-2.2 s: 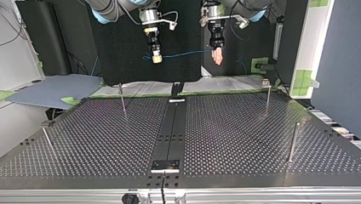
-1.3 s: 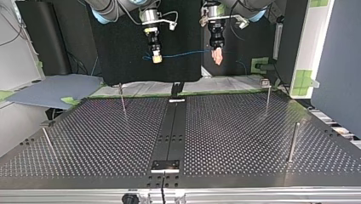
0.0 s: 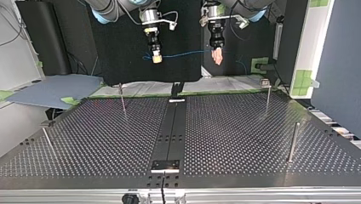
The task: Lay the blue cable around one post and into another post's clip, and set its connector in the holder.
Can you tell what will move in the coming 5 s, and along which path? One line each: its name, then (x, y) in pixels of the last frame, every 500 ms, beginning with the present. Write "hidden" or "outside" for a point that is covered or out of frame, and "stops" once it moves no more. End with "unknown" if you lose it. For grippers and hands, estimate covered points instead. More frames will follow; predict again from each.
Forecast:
blue cable: (193, 52) (193, 52) (194, 52) (195, 51) (199, 48) (201, 47) (201, 51) (199, 61) (201, 69) (208, 74) (217, 79)
robot's left gripper: (217, 55) (217, 55) (219, 54) (219, 54) (219, 54) (221, 53) (226, 48) (225, 64) (232, 78) (252, 83) (271, 89)
robot's right gripper: (157, 59) (157, 59) (156, 59) (156, 60) (172, 55) (171, 50) (164, 57) (161, 69) (155, 72) (154, 78) (155, 83)

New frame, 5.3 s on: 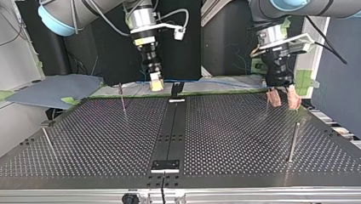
blue cable: (227, 84) (242, 93) (252, 102) (259, 109) (262, 111) (266, 120) (268, 130) (268, 129) (264, 130) (253, 137) (244, 141)
robot's left gripper: (283, 97) (300, 109) (319, 121) (337, 142) (338, 142) (338, 143) (333, 141) (328, 139) (321, 137) (314, 135) (311, 135)
robot's right gripper: (157, 84) (168, 90) (182, 97) (194, 101) (203, 103) (207, 118) (211, 137) (218, 130) (208, 129) (176, 130) (144, 137)

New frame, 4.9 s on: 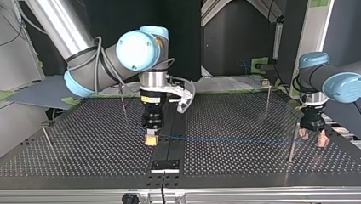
blue cable: (246, 140) (238, 143) (230, 142) (227, 136) (230, 130) (228, 127) (227, 120) (227, 108) (227, 97) (228, 94) (225, 103)
robot's left gripper: (312, 135) (306, 135) (304, 135) (306, 135) (305, 135) (304, 135) (300, 135) (296, 134) (296, 133) (293, 133) (289, 133)
robot's right gripper: (154, 136) (128, 138) (109, 136) (97, 128) (106, 114) (103, 104) (98, 96) (95, 81) (101, 67) (105, 61) (94, 71)

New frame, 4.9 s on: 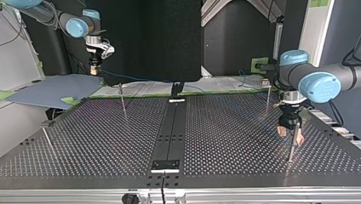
blue cable: (226, 101) (225, 110) (225, 108) (225, 107) (225, 106) (227, 105) (228, 105) (229, 103) (230, 101) (230, 100) (231, 98)
robot's left gripper: (289, 133) (290, 133) (290, 133) (290, 133) (294, 129) (294, 132) (304, 134) (307, 128) (308, 119) (294, 114) (297, 117)
robot's right gripper: (96, 70) (93, 71) (104, 71) (94, 73) (93, 73) (94, 73) (94, 73) stops

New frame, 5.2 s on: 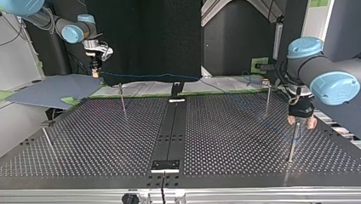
robot's left gripper: (301, 119) (298, 122) (301, 122) (303, 121) (314, 122) (324, 133) (320, 140) (317, 136) (311, 130) (312, 124) (317, 118)

